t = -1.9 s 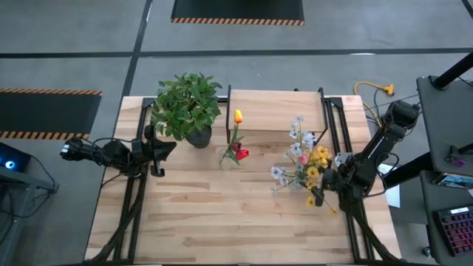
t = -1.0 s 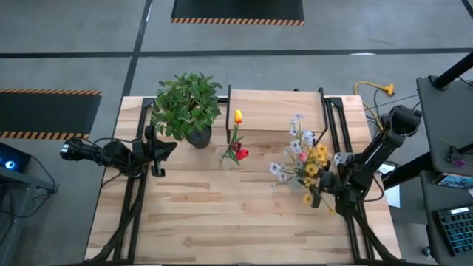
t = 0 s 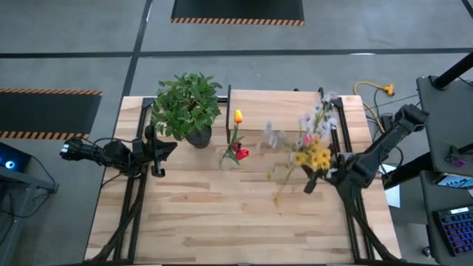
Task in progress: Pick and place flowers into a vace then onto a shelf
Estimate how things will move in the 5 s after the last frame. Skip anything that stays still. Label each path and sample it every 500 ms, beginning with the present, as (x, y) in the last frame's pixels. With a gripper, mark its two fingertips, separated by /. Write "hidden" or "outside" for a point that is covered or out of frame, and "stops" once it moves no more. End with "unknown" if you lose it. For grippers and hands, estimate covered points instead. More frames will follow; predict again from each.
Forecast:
glass vase with yellow and white flowers: (307, 150) (311, 115) (316, 81) (312, 77) (308, 74) stops
robot's left gripper: (178, 144)/(178, 145) (178, 144)/(178, 145) (178, 144)/(178, 145) (178, 144)/(178, 145) (178, 144)/(178, 145) (178, 144)/(178, 145) (178, 145)/(178, 145) (180, 146)/(180, 146) (184, 148)/(184, 148) (184, 144)/(185, 152) (196, 148)/(197, 161)
robot's right gripper: (296, 160)/(299, 155) (307, 123)/(311, 120) (307, 104)/(311, 101) (303, 99)/(307, 97) (300, 97)/(305, 95) (299, 100)/(309, 95) (292, 146)/(293, 135) (298, 172)/(296, 161) (305, 171)/(303, 164) stops

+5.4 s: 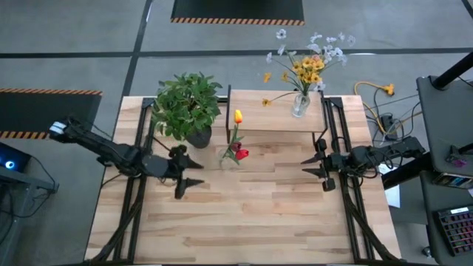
glass vase with tulips: (233, 146) (233, 146) (233, 146) (233, 146) (234, 147) (243, 153) (251, 158) (256, 161) stops
robot's left gripper: (203, 165)/(203, 177) (203, 177)/(207, 189) (211, 172)/(217, 182) (213, 160)/(221, 170) (220, 154)/(230, 164) (232, 153)/(242, 163) (228, 153)/(231, 155) (239, 160)/(240, 162) (236, 151)/(237, 164) (236, 147)/(236, 159) (238, 146)/(236, 158)

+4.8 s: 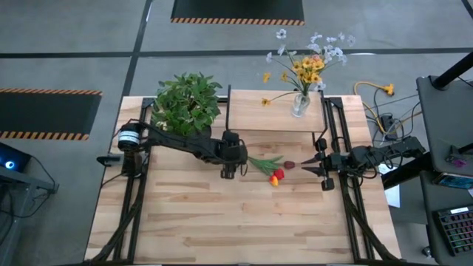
glass vase with tulips: (256, 161) (256, 163) (256, 163) (259, 166) (260, 164) (264, 163) (268, 161) (274, 159) (277, 150) (273, 131) (270, 112)
robot's left gripper: (238, 148)/(236, 160) (238, 149)/(236, 161) (239, 152)/(237, 159) (245, 155)/(244, 163) (246, 153)/(245, 161) (244, 148)/(245, 156) (251, 152)/(251, 162) (249, 154)/(252, 163) (265, 144)/(271, 153) (261, 128)/(268, 134) (252, 111)/(260, 117)

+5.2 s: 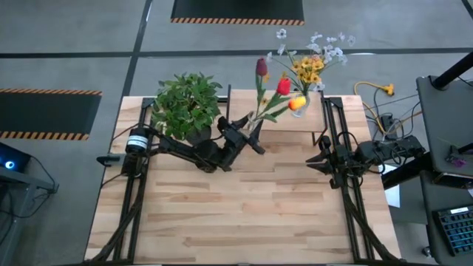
glass vase with tulips: (268, 104) (262, 88) (261, 86) (260, 88) (259, 90) (257, 91) stops
robot's left gripper: (252, 112)/(260, 117) (245, 100)/(254, 104) (244, 97)/(253, 101) (242, 98)/(252, 103) (245, 99)/(259, 108) (241, 97)/(255, 106) (234, 98)/(248, 108) (238, 103)/(252, 114) (249, 115)/(260, 130) (257, 138)/(264, 154) (251, 163)/(251, 175)

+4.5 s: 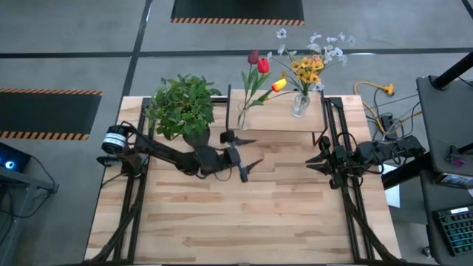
robot's left gripper: (257, 138)/(264, 154) (251, 163)/(251, 175) (211, 160)/(211, 161) (194, 159)/(194, 159) (189, 153)/(189, 153) stops
robot's right gripper: (306, 166)/(305, 163) (306, 166)/(305, 163) (306, 166)/(305, 163) (306, 166)/(305, 163) (307, 163)/(307, 160) (302, 161)/(302, 159) (299, 153)/(299, 151) stops

